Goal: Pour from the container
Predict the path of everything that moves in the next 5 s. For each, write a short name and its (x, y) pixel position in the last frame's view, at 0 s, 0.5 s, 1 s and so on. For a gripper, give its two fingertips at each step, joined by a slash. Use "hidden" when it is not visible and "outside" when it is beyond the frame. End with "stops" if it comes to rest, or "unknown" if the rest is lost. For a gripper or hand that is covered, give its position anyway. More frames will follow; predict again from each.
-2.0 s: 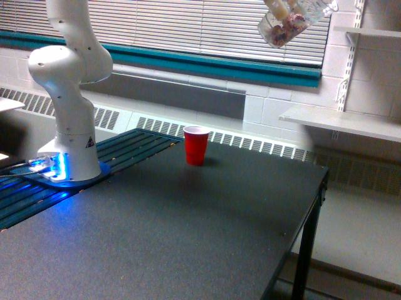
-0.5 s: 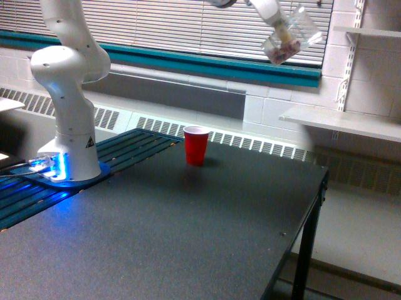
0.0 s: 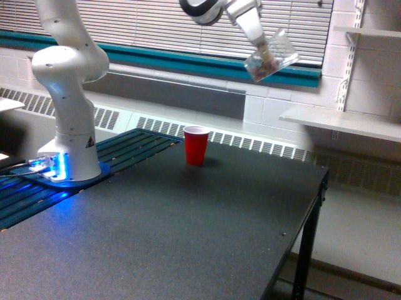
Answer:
clear plastic cup: (271, 58) (249, 79) (232, 88) (220, 89) (204, 96) (193, 100) (185, 104) (182, 111) (183, 117) (190, 118) (195, 117)
red plastic cup: (196, 146) (196, 146) (196, 146) (196, 146) (196, 146) (196, 146) (196, 146) (196, 146) (199, 145) (209, 145) (214, 146)
small reddish candies: (265, 69) (243, 89) (227, 98) (216, 99) (199, 104) (188, 108) (180, 112) (177, 118) (179, 123) (185, 124) (190, 122)
gripper: (269, 62)/(269, 62) (248, 83)/(248, 83) (232, 93)/(232, 92) (220, 93)/(220, 93) (203, 100)/(203, 99) (191, 103)/(191, 103) (186, 106)/(186, 106) (181, 112)/(181, 112) (184, 119)/(184, 119) (191, 120)/(191, 120) (195, 120)/(195, 119)

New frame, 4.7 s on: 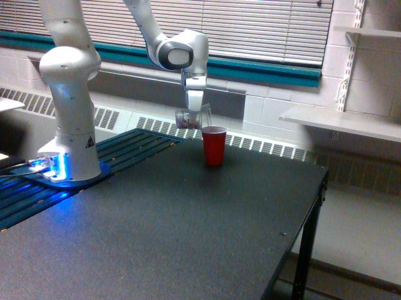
clear plastic cup: (193, 118) (195, 116) (198, 114) (200, 111) (199, 112) (197, 113) (199, 114) (199, 114) (200, 113) (202, 113) (203, 115)
small reddish candies: (189, 124) (191, 121) (194, 119) (196, 117) (195, 117) (193, 118) (198, 120) (203, 123) (207, 124) hidden hidden
gripper: (193, 120)/(193, 119) (197, 119)/(196, 118) (203, 114)/(202, 114) (200, 113)/(200, 112) (195, 114)/(195, 113) (197, 115)/(196, 114) (198, 115)/(198, 115) (199, 116)/(198, 115) (200, 114)/(199, 114) (200, 115)/(199, 115) (199, 118)/(199, 118)

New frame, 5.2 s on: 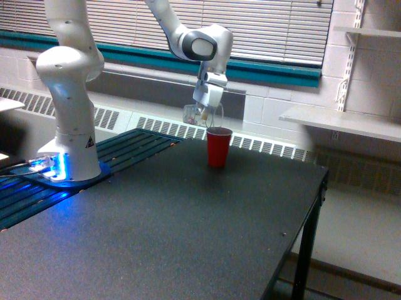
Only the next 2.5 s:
clear plastic cup: (204, 116) (206, 117) (212, 114) stops
gripper: (202, 118)/(201, 117) (204, 118)/(204, 118) (211, 115)/(210, 115) stops

